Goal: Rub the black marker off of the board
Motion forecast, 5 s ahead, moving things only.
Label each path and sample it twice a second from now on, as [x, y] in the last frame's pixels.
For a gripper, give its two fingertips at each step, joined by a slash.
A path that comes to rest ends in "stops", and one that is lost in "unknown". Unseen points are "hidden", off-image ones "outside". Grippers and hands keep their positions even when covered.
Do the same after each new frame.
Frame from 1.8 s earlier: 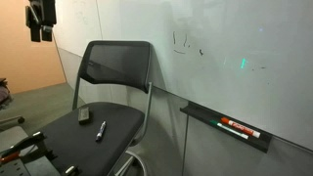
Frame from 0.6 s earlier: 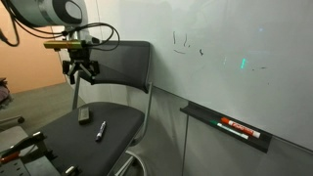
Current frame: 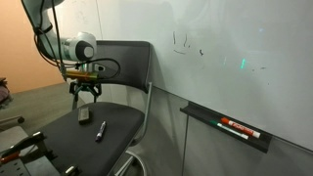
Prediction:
dark grey whiteboard eraser: [84, 115] [84, 115] [84, 115] [83, 115] [83, 106] [88, 86] [93, 77] [111, 62] [133, 48] [150, 33] [161, 39]
gripper: [95, 102]/[78, 101] [89, 105]/[71, 105] [91, 115]/[74, 115] [89, 117]/[79, 118] [87, 111]/[76, 111] [96, 87]/[86, 88] [98, 78]/[90, 81] [116, 65]/[110, 69] [141, 45]/[134, 51] [155, 32]/[148, 37] [165, 31]/[158, 35]

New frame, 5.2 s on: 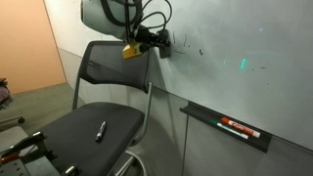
dark grey whiteboard eraser: [165, 44] [172, 51] [189, 43] [189, 44] [174, 51] [170, 58] [178, 52] [175, 46] [190, 49] [213, 55] [209, 57]
gripper: [169, 44]/[161, 46] [175, 52]/[168, 54] [194, 42]/[185, 46] [202, 41]/[192, 46] [175, 50]/[167, 53] [174, 59]/[166, 62] [185, 51]/[176, 56] [180, 43]/[171, 49] [191, 43]/[181, 50] [225, 50]/[212, 57] [221, 62]/[209, 68]

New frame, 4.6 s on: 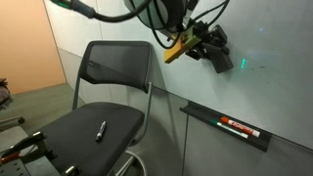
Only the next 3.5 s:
dark grey whiteboard eraser: [218, 57] [207, 57] [196, 57] [184, 59] [148, 74] [114, 90] [100, 113] [95, 118]
gripper: [227, 53]/[214, 60] [219, 62]/[207, 68] [209, 60]/[198, 66] [192, 55]/[182, 61] [158, 56]/[151, 64] [121, 88]/[113, 92] [106, 113]/[96, 114] [96, 111]/[82, 109]

